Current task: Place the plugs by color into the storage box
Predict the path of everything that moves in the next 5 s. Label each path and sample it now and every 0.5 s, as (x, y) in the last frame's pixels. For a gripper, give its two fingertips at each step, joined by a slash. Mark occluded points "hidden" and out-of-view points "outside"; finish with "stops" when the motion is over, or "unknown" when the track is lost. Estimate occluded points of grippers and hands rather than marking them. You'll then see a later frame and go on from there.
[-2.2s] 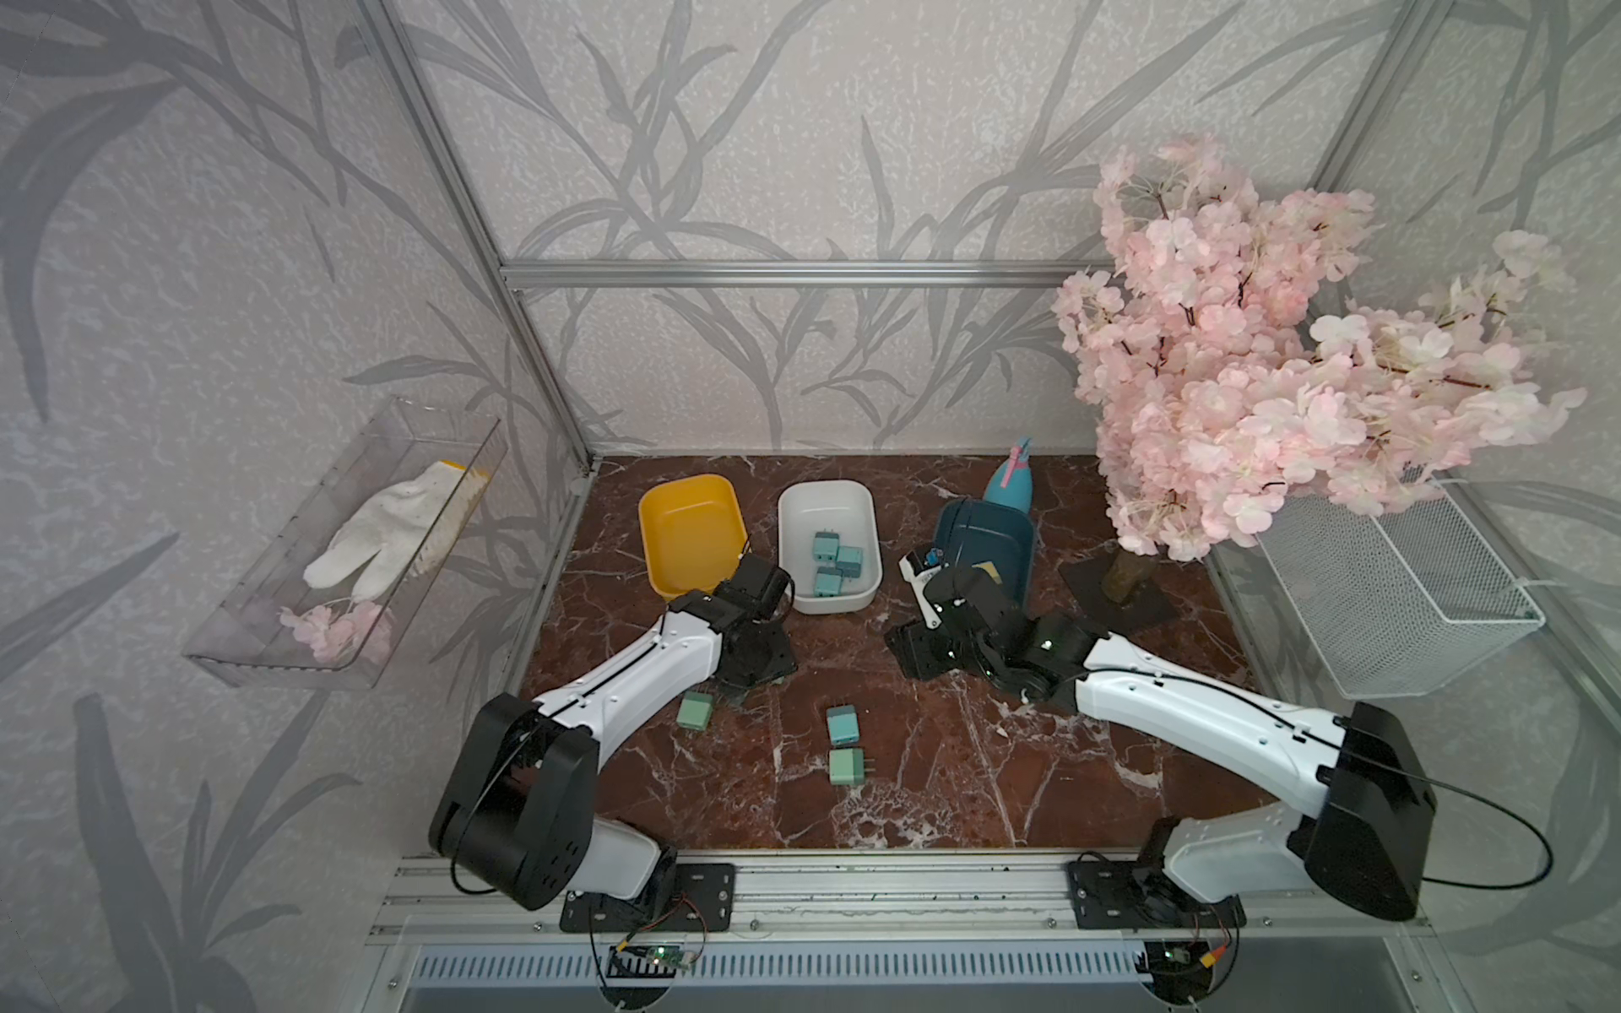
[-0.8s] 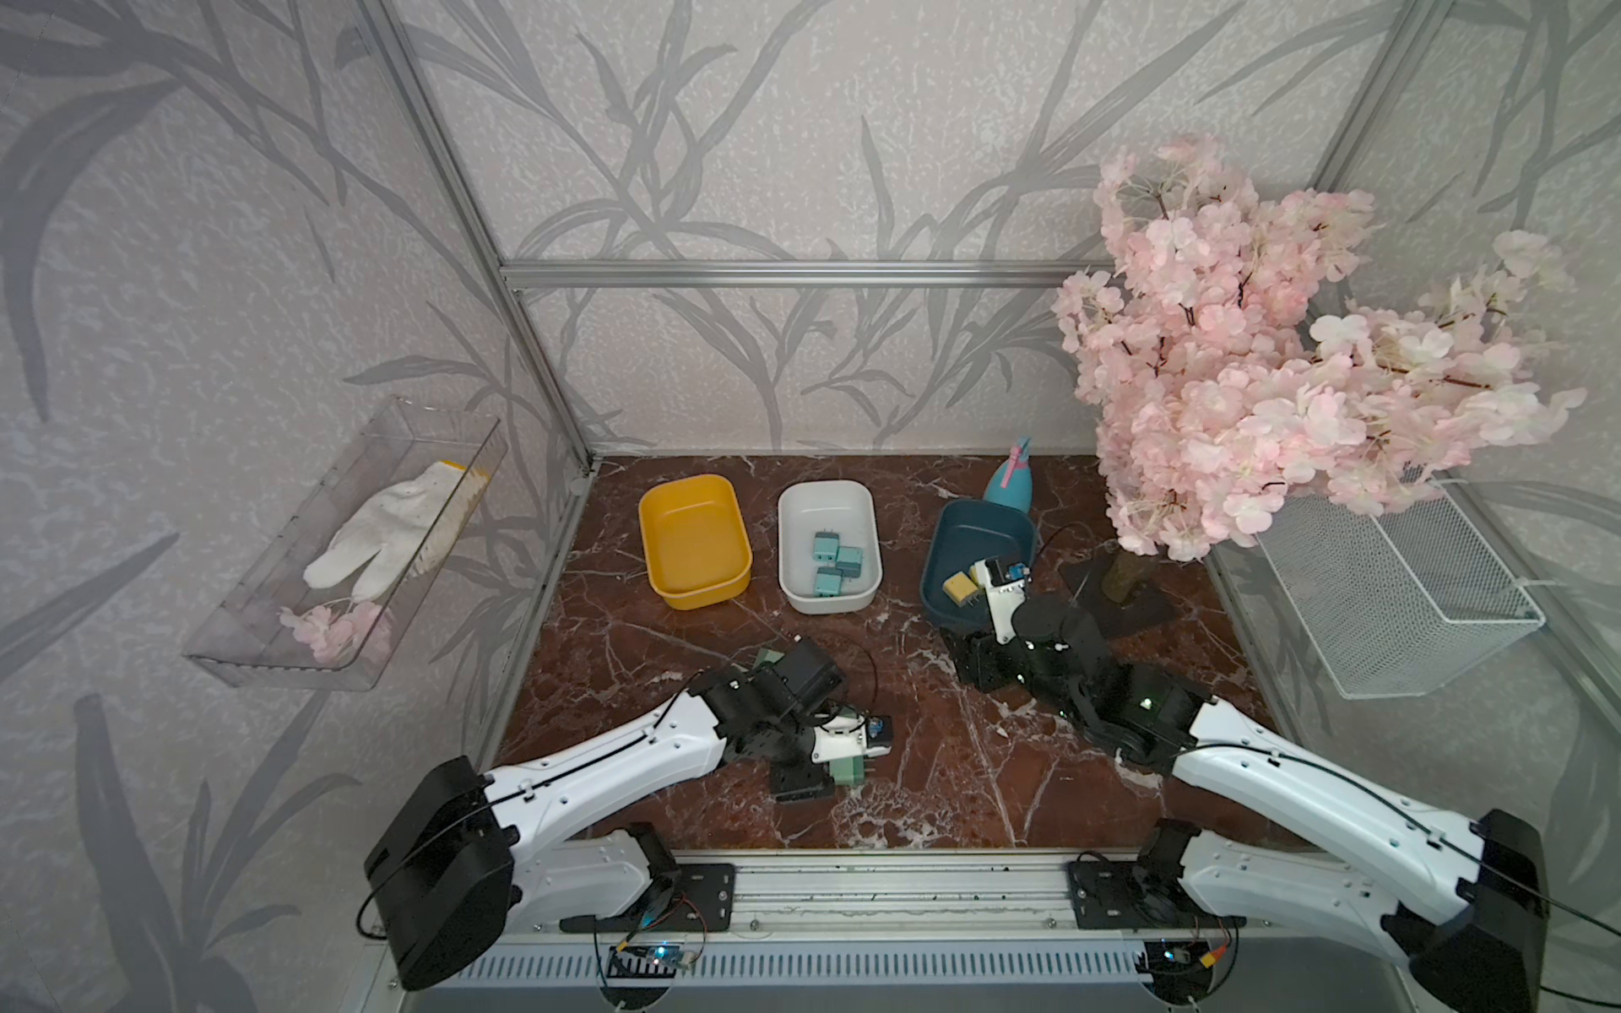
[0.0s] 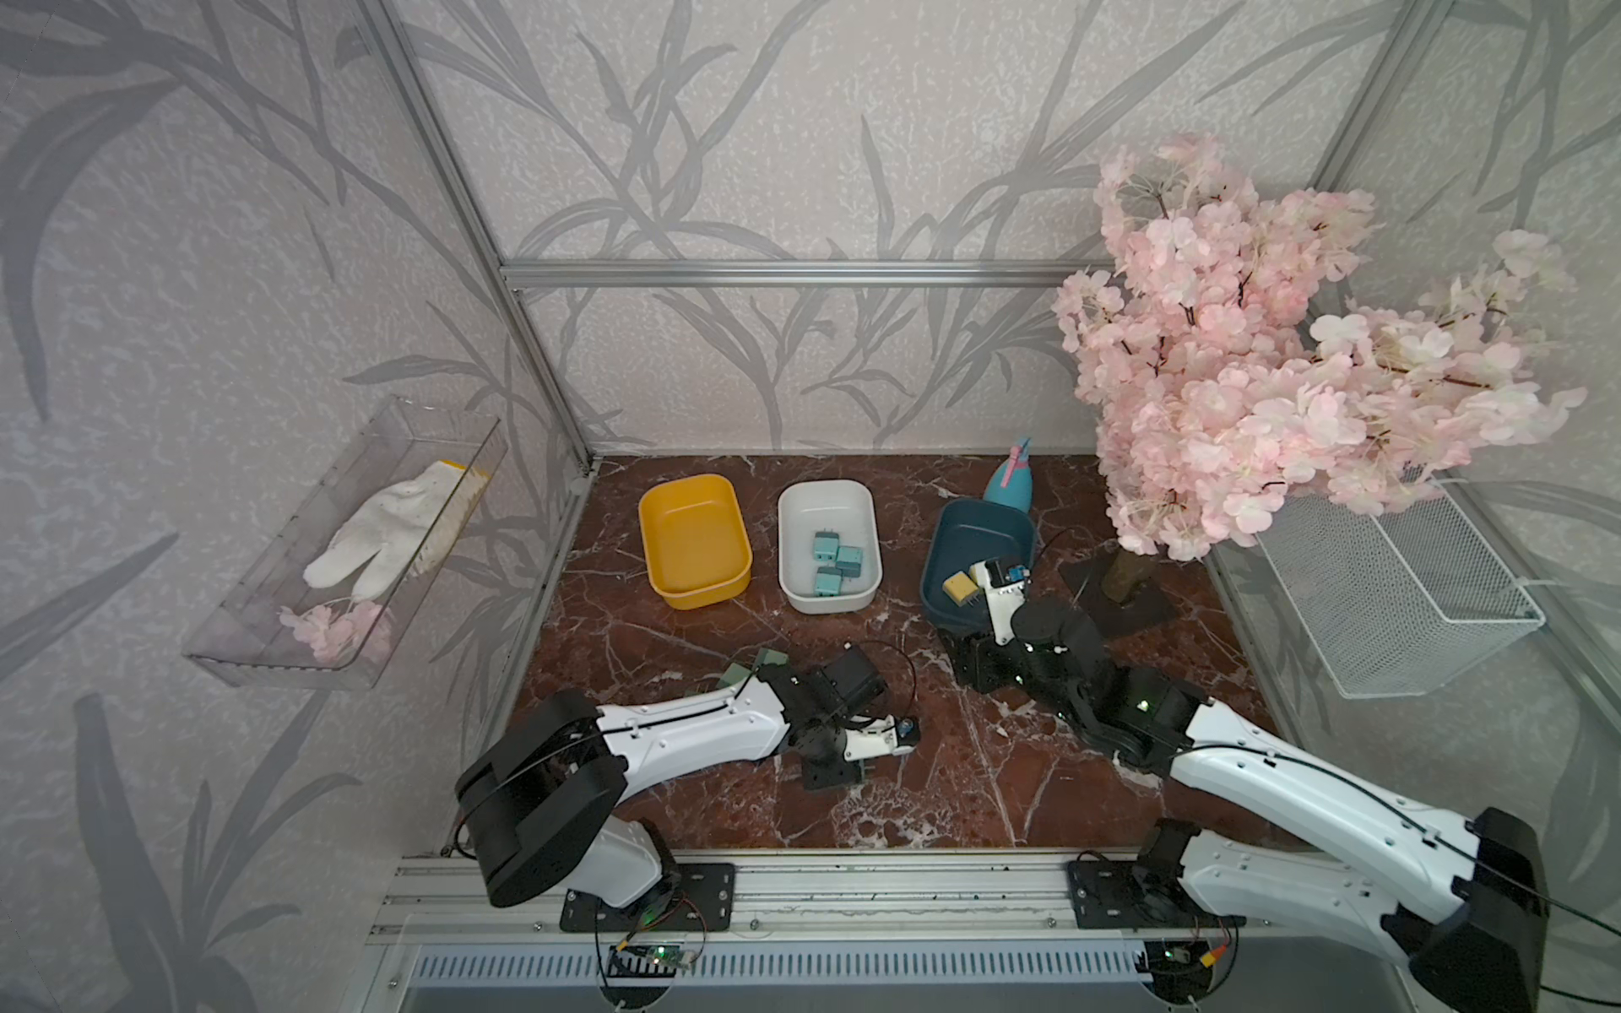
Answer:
green plug: (846, 765) (846, 765) (834, 725) (819, 676) hidden hidden hidden hidden (712, 557) stops
robot's left gripper: (849, 750)/(852, 782) (849, 752)/(852, 781) (851, 744)/(853, 773) (819, 673)/(829, 700) (783, 582)/(800, 601) (755, 527)/(775, 538) (701, 535)/(722, 539) (694, 533)/(715, 534) (691, 543)/(720, 543) (682, 523)/(713, 523) (711, 524)/(742, 527)
robot's right gripper: (939, 630)/(981, 616) (938, 631)/(981, 617) (945, 628)/(987, 614) (936, 629)/(979, 615) (907, 619)/(948, 604) (874, 611)/(913, 595) (828, 621)/(863, 607) (808, 628)/(840, 615) (814, 633)/(848, 618) (818, 644)/(855, 622) (838, 673)/(879, 651)

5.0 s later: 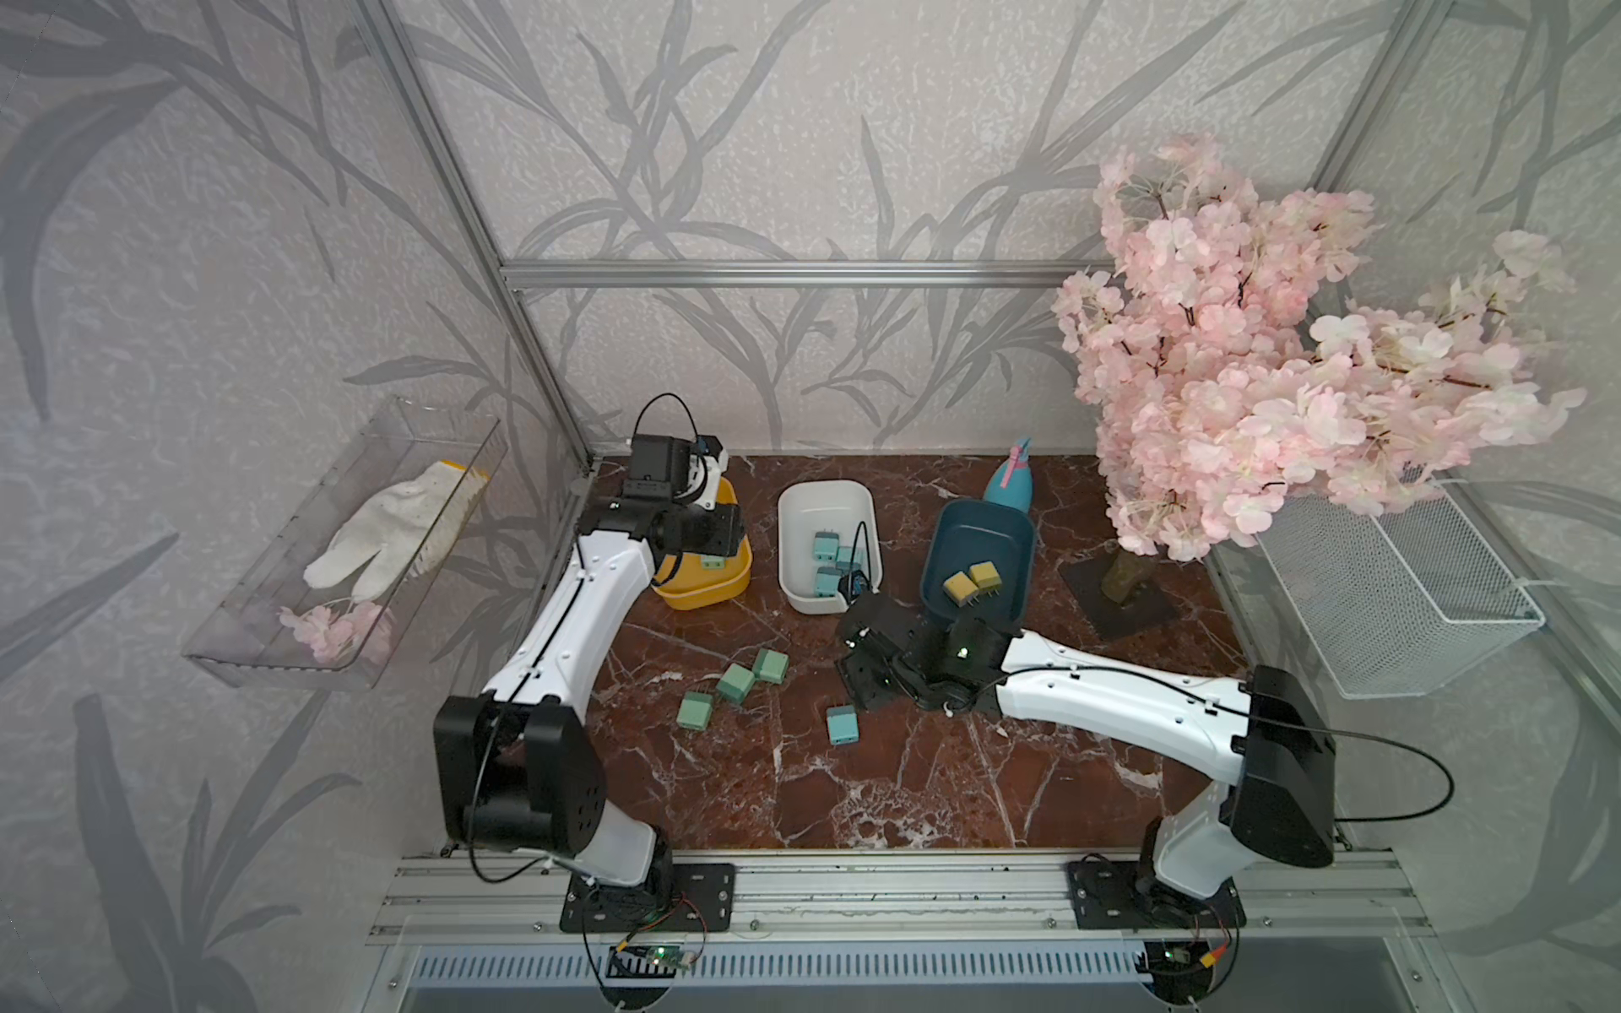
robot's left gripper: (711, 524)/(742, 527) (724, 592)/(757, 597) (717, 630)/(751, 635) (721, 630)/(754, 637) (721, 631)/(754, 638) (722, 632)/(755, 639) (723, 632)/(756, 639) (737, 628)/(768, 637) stops
robot's right gripper: (838, 673)/(879, 651) (849, 700)/(889, 680) (828, 739)/(871, 720) (809, 739)/(851, 722) (815, 742)/(846, 730) (815, 745)/(846, 733) (818, 731)/(845, 719) (823, 641)/(850, 631) (790, 576)/(814, 566) (778, 565)/(800, 556) (786, 560)/(809, 552)

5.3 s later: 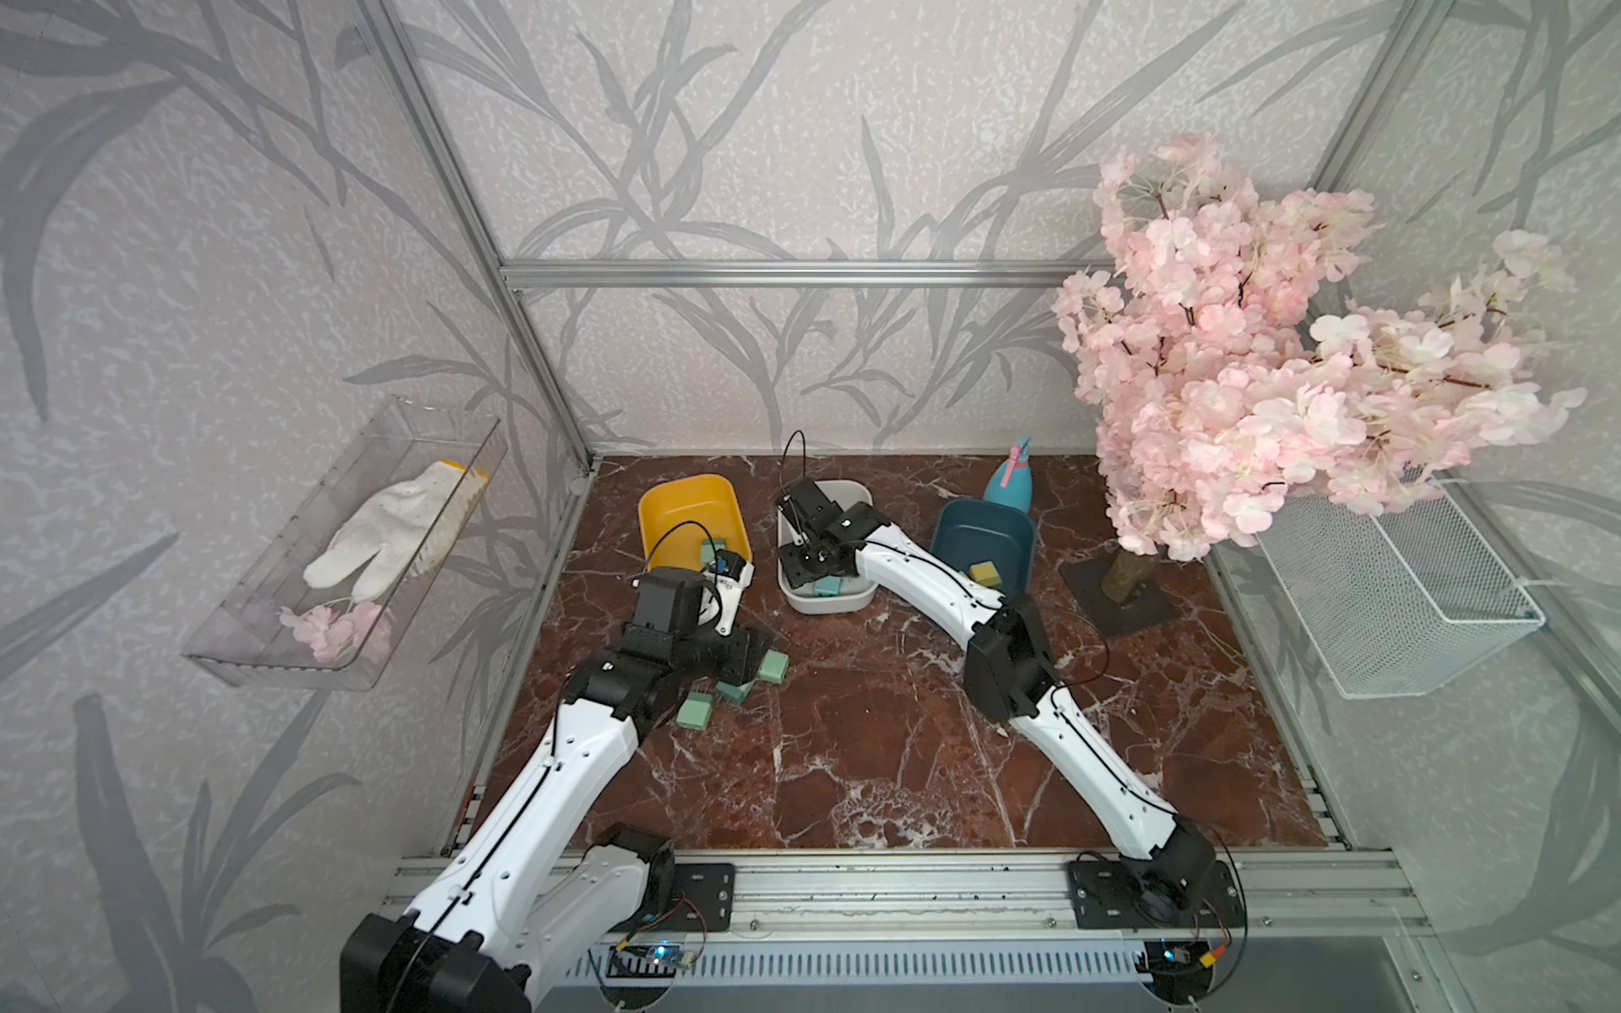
robot's left gripper: (739, 627)/(772, 637) (732, 628)/(765, 637) (722, 633)/(756, 639) (731, 639)/(769, 640) (743, 664)/(782, 665) (758, 656)/(794, 661) (765, 660)/(796, 665) (767, 657)/(794, 663) (758, 638)/(786, 644) (718, 568)/(748, 571) (678, 534)/(705, 533)
robot's right gripper: (782, 570)/(809, 561) (783, 558)/(814, 547) (795, 572)/(829, 555) (881, 605)/(919, 591) (900, 613)/(938, 602) (909, 613)/(950, 602) (902, 622)/(943, 610) (899, 623)/(939, 611) (899, 627)/(938, 617) (889, 634)/(927, 624) (866, 631)/(903, 620)

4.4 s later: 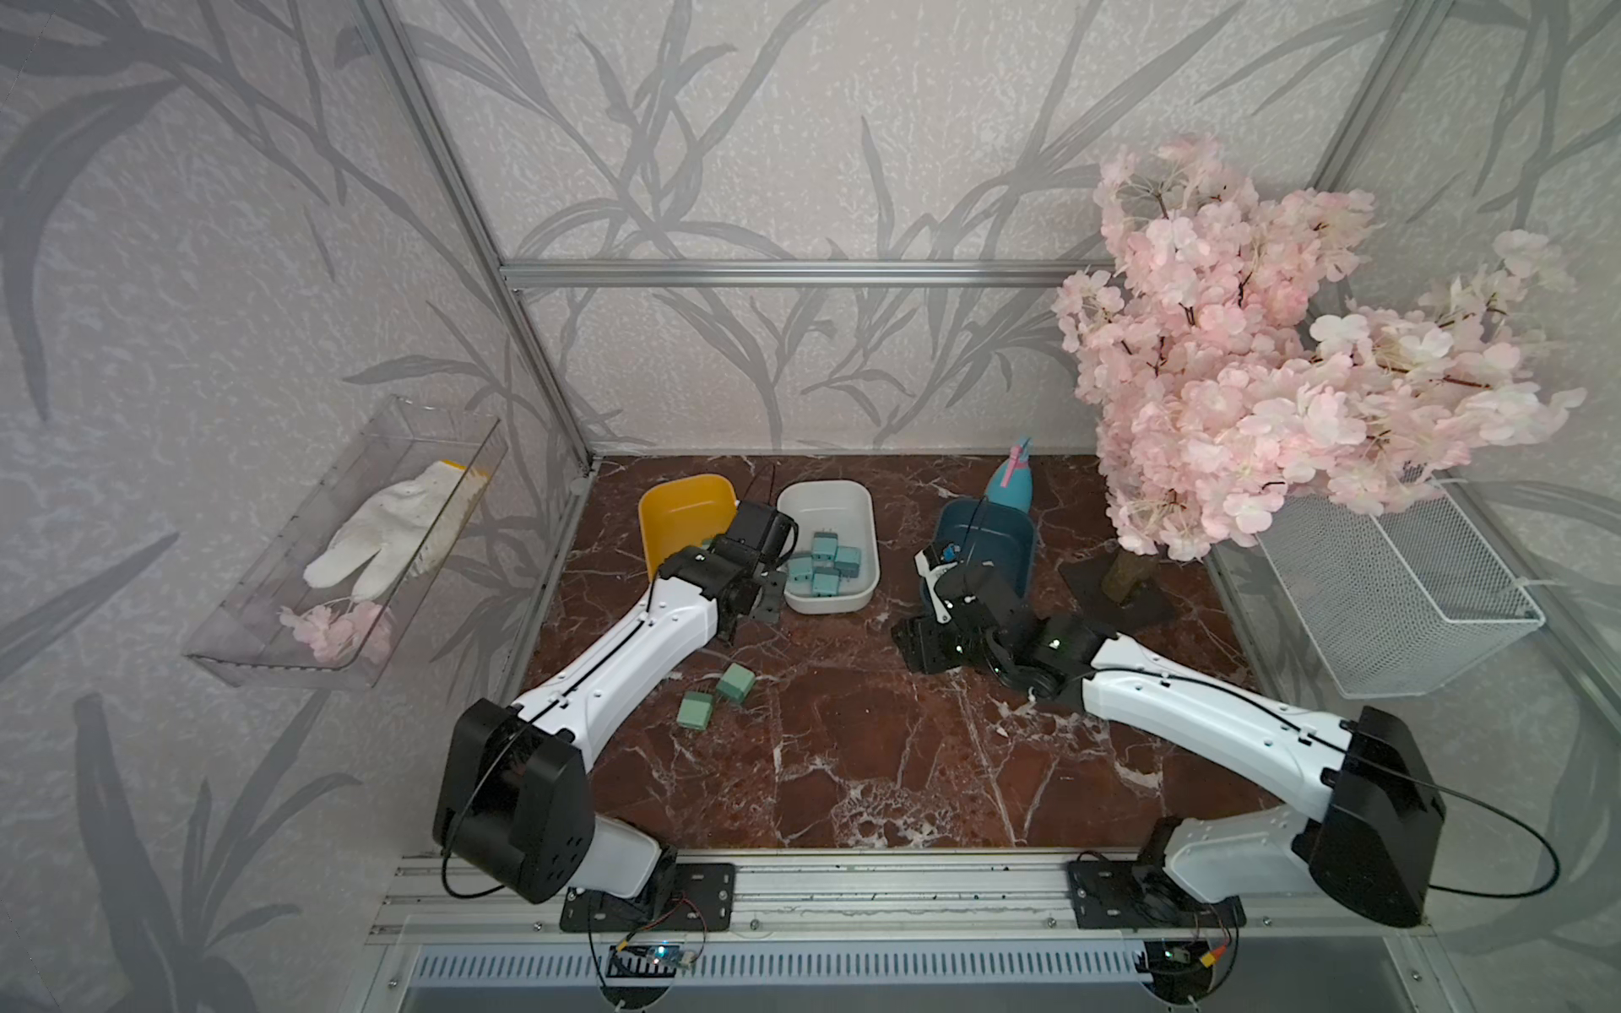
robot's left gripper: (731, 587)/(762, 592) (683, 536)/(710, 536) (669, 536)/(696, 534) (667, 540)/(704, 538) (662, 517)/(701, 514) (689, 548)/(728, 547) (700, 636)/(739, 630) (714, 665)/(753, 666) (727, 656)/(758, 676) (719, 674)/(748, 696) (724, 679)/(744, 693)
robot's right gripper: (890, 632)/(929, 622) (872, 629)/(909, 619) (853, 643)/(889, 632) (845, 643)/(880, 631) (843, 635)/(879, 624) (843, 625)/(878, 614) (849, 629)/(885, 617) (836, 654)/(871, 639) (825, 685)/(863, 656) stops

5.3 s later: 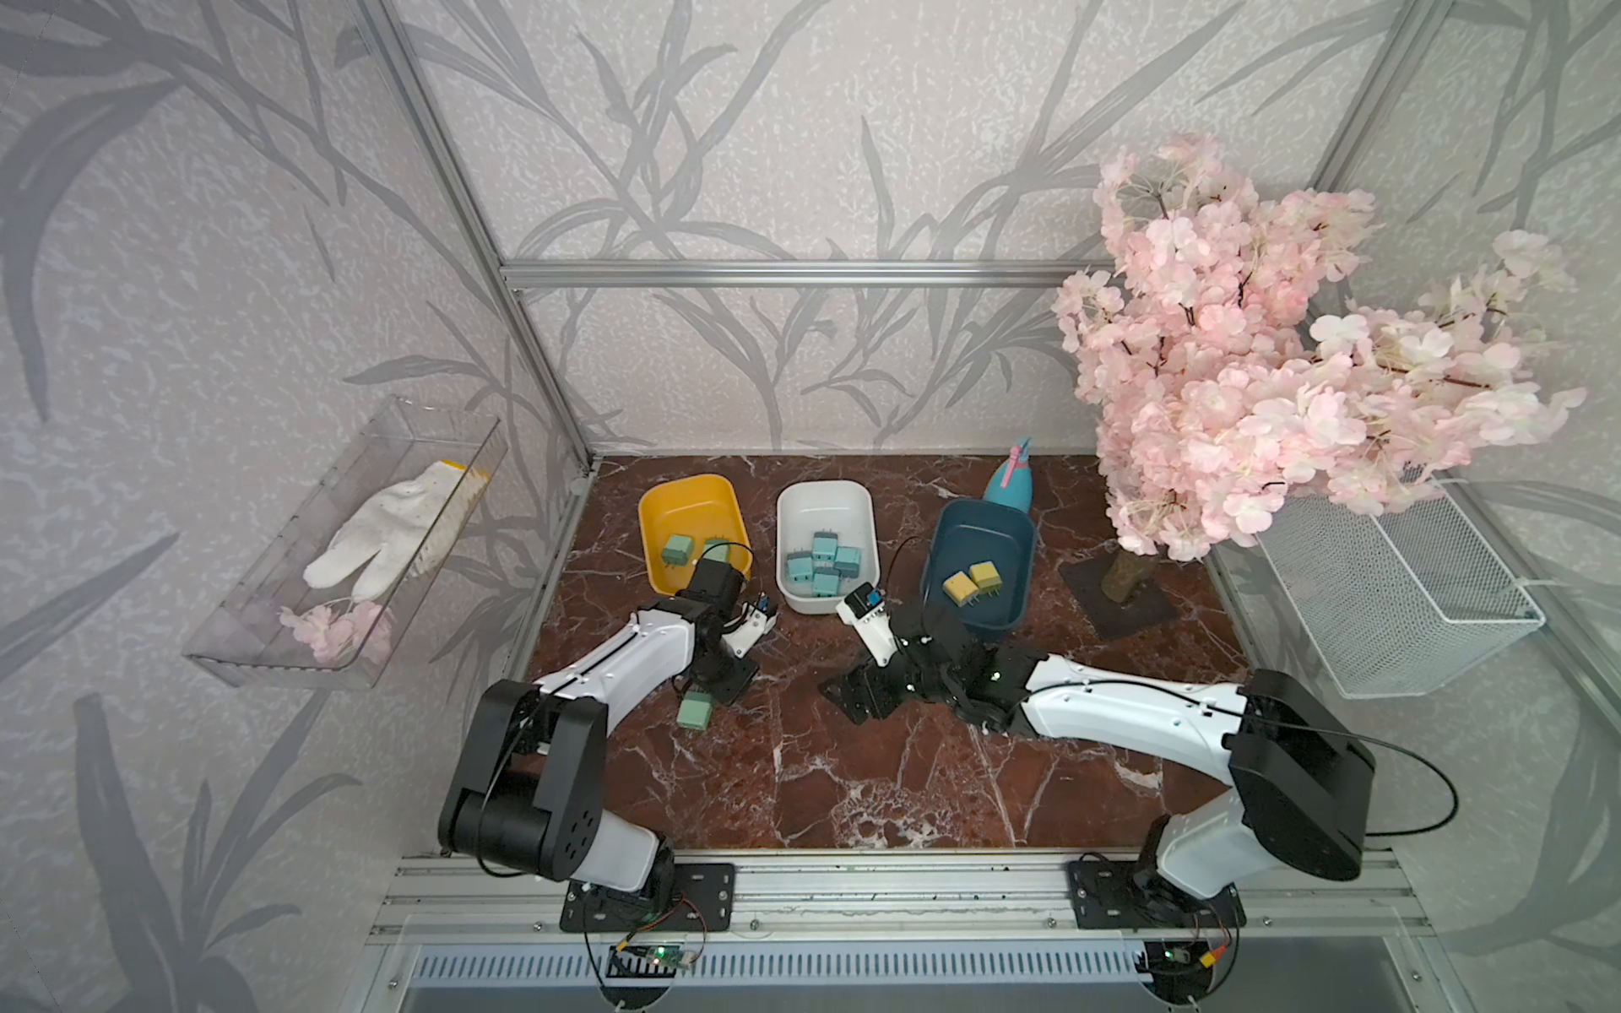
robot's left gripper: (727, 674)/(746, 689) (719, 617)/(741, 630) (689, 545)/(712, 552) (682, 511)/(704, 516) (684, 510)/(714, 516) (676, 494)/(709, 499) (656, 511)/(694, 509) (624, 617)/(665, 606) (612, 655)/(655, 638) (591, 657)/(637, 633) (594, 654)/(640, 629)
robot's right gripper: (816, 690)/(851, 660) (823, 677)/(858, 646) (814, 676)/(849, 645) (803, 691)/(837, 665) (797, 690)/(830, 664) (793, 692)/(827, 666) (779, 679)/(811, 645) (712, 736)/(736, 686) (692, 747)/(715, 697) (671, 736)/(695, 685) (676, 741)/(695, 693)

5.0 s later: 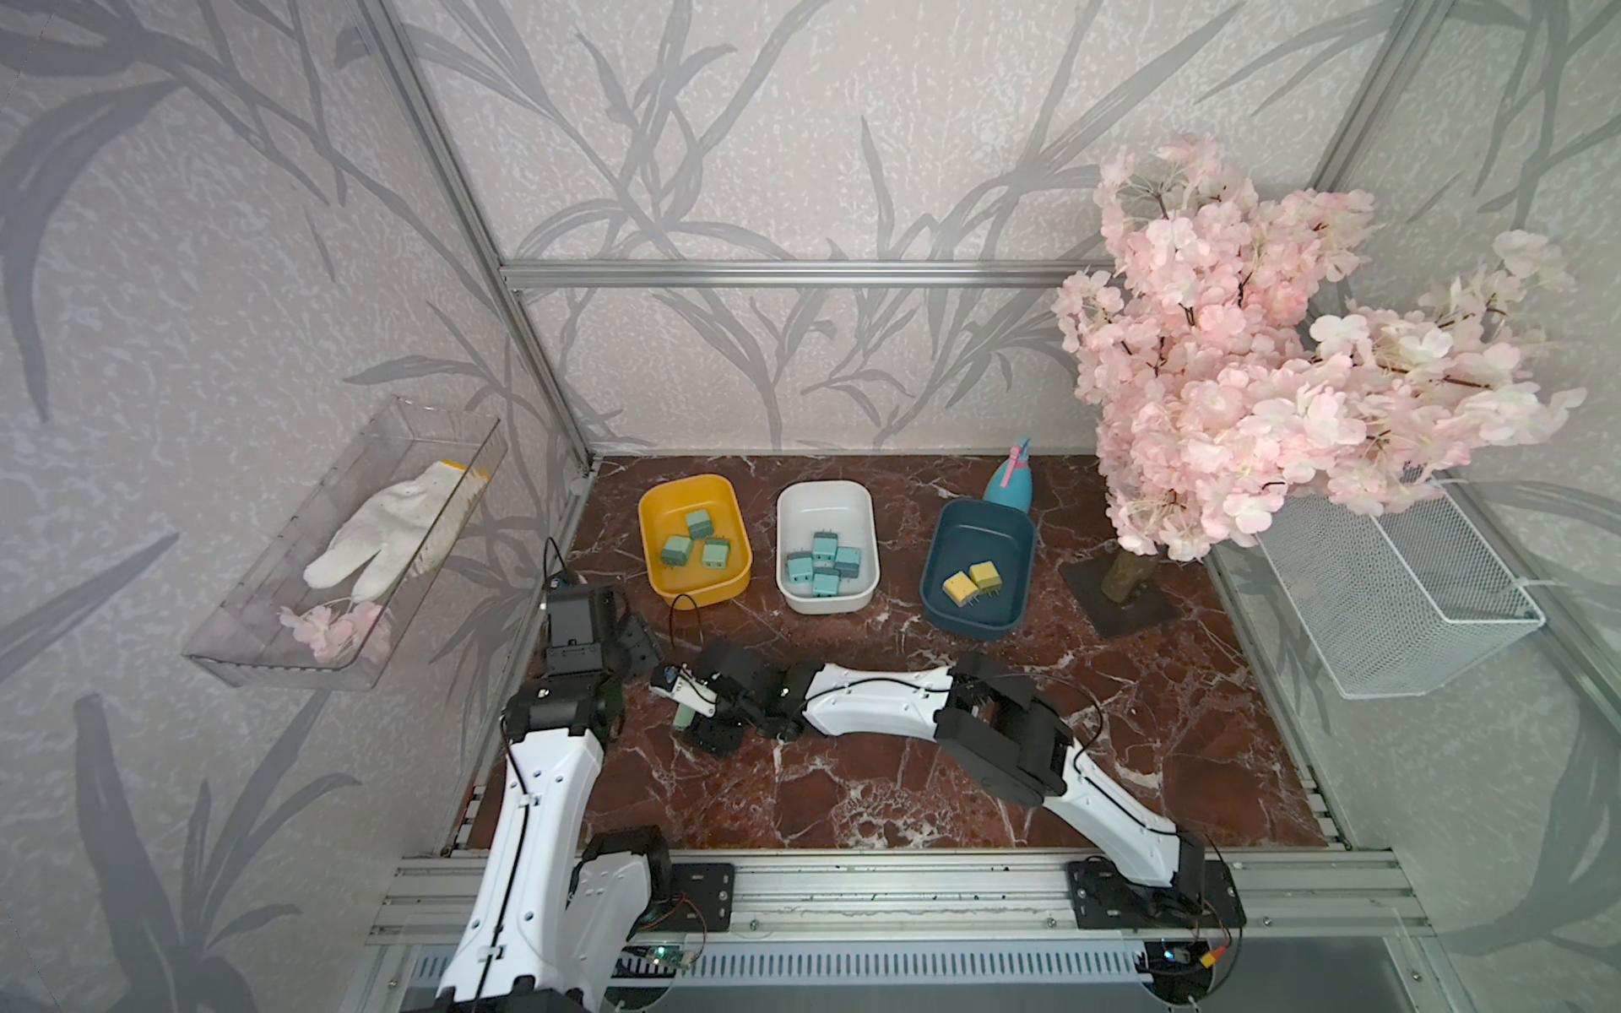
green plug: (689, 714) (699, 717) (697, 675) (697, 598) (695, 567) (687, 566) (692, 575) stops
robot's left gripper: (594, 654)/(640, 629) (589, 656)/(634, 629) (597, 648)/(641, 624) (587, 621)/(632, 599) (599, 610)/(642, 590) (604, 609)/(645, 589) (607, 608)/(648, 588) (608, 607)/(649, 588) (633, 568)/(677, 558) (632, 587)/(678, 578) (655, 597)/(698, 594)
robot's right gripper: (676, 740)/(694, 693) (690, 740)/(705, 700) (689, 692)/(706, 652) (687, 610)/(708, 575) (691, 589)/(711, 561) (676, 577)/(697, 548) (678, 577)/(704, 546) (679, 577)/(706, 545) (786, 521)/(826, 487) (1063, 587)/(1121, 585) (1073, 600)/(1130, 598)

